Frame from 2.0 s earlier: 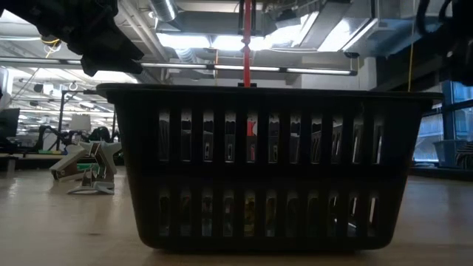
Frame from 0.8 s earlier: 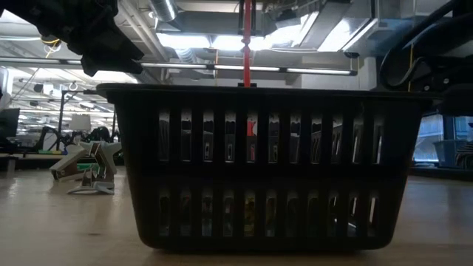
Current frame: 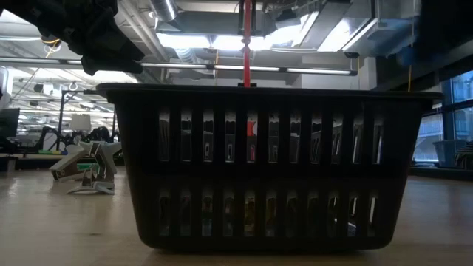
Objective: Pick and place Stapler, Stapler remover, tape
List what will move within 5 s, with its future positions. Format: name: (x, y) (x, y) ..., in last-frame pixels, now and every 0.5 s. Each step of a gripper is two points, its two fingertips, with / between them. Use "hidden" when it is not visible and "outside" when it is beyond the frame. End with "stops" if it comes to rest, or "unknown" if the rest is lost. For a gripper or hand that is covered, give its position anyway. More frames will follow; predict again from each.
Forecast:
blue stapler: (420, 56) (309, 13) (293, 73) (279, 129) (267, 182) (260, 214) stops
robot's left gripper: (143, 71)/(145, 60) (143, 71)/(145, 60) (143, 71)/(145, 60) (143, 71)/(145, 60) (143, 71)/(145, 60) (143, 71)/(145, 60) (143, 70)/(145, 59) (146, 66)/(145, 54) (102, 68)/(100, 59) (48, 96)/(46, 93) (19, 110)/(3, 110)
robot's right gripper: (411, 42)/(414, 46) outside/(297, 6) (274, 38)/(276, 50) (270, 109)/(274, 118) (270, 108)/(277, 124) (246, 73)/(267, 123) (329, 3)/(340, 30) (398, 44)/(413, 45) (405, 68)/(420, 63) (435, 91)/(453, 84) (434, 103)/(452, 96)

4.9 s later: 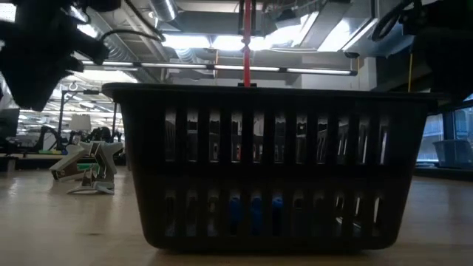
robot's left gripper: (35, 112)/(22, 111) outside outside outside outside outside (143, 104)/(144, 103) (166, 127)/(167, 127) (159, 160)/(160, 160) (161, 161)/(166, 161) (159, 100)/(167, 94)
robot's right gripper: (435, 102)/(453, 96) (432, 103)/(449, 99) (428, 103)/(447, 100) (428, 104)/(444, 101) (428, 104)/(444, 101) (423, 102)/(439, 100) (420, 101)/(436, 99) (414, 99)/(431, 97) (412, 99)/(429, 97) (409, 97)/(425, 96) (408, 97)/(425, 97)

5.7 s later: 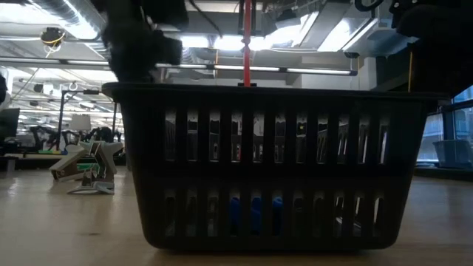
robot's left gripper: (144, 124)/(142, 117) (181, 155)/(182, 154) (155, 125)/(154, 116) (117, 69)/(108, 50) (120, 59)/(111, 42) (118, 61)/(108, 43) (124, 61)/(115, 45) stops
robot's right gripper: (411, 99)/(429, 99) (412, 99)/(429, 100) (462, 102)/outside outside outside outside outside outside outside outside outside

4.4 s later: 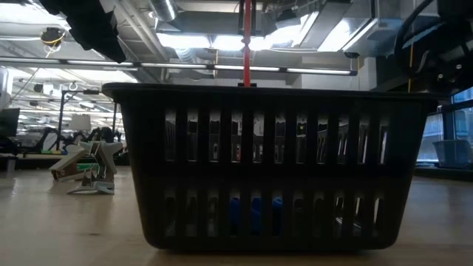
robot's left gripper: (123, 61)/(115, 45) (123, 61)/(115, 45) (123, 61)/(115, 45) (123, 61)/(116, 45) (124, 61)/(117, 46) (133, 60)/(128, 48) (137, 62)/(132, 51) stops
robot's right gripper: outside outside outside outside outside (391, 96)/(391, 96) (317, 98)/(317, 98) (313, 139)/(313, 139) (313, 145)/(314, 145) (337, 93)/(338, 95) (364, 30)/(364, 35)

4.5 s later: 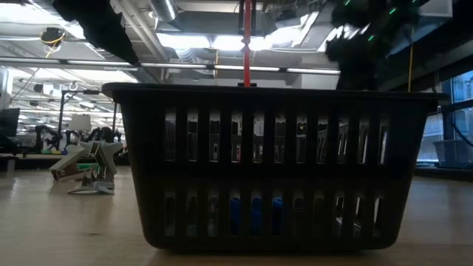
robot's left gripper: (136, 62)/(131, 51) (135, 63)/(131, 51) (136, 63)/(132, 51) (136, 63)/(133, 51) (126, 68)/(126, 53) (57, 117)/(68, 121) (88, 131)/(88, 138) (97, 139)/(99, 144) (59, 170)/(60, 177) (66, 171)/(71, 177) (73, 174)/(84, 176)
robot's right gripper: (337, 93)/(338, 95) (364, 30)/(364, 35) (399, 9)/(397, 17) outside/(413, 8) (425, 10)/(419, 21) (420, 14)/(415, 24) (413, 16)/(408, 26) (413, 16)/(408, 26) (413, 16)/(409, 26) (410, 18)/(405, 27) (406, 19)/(401, 28)

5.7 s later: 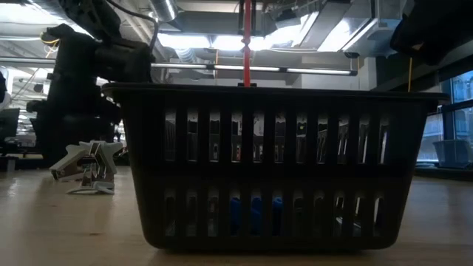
black plastic basket: (273, 165) (273, 165) (273, 165) (273, 165) (273, 165) (268, 164) (261, 163) (254, 162) (240, 162) (224, 162) (214, 163)
blue stapler: (260, 214) (260, 214) (260, 214) (260, 214) (260, 214) (259, 213) (257, 211) (255, 209) (235, 205) (210, 200) (195, 197)
green stapler: (89, 167) (89, 167) (89, 167) (101, 159) (160, 52) (182, 73) (193, 128) (205, 184) (192, 195) (173, 195) (161, 194)
robot's left gripper: (50, 164)/(61, 173) (79, 171)/(98, 175) (81, 175)/(93, 179) (100, 161)/(102, 160) (187, 49)/(186, 42) (199, 56)/(192, 45) (222, 98)/(208, 80) (215, 116)/(195, 79) (136, 120)/(136, 116) (77, 131)/(82, 134) (58, 156)/(61, 157)
robot's right gripper: (404, 19)/(399, 28) (398, 21)/(394, 29) (398, 21)/(394, 29) (398, 21)/(394, 30) (398, 21)/(394, 30) (398, 21)/(394, 29) (394, 22)/(390, 30) stops

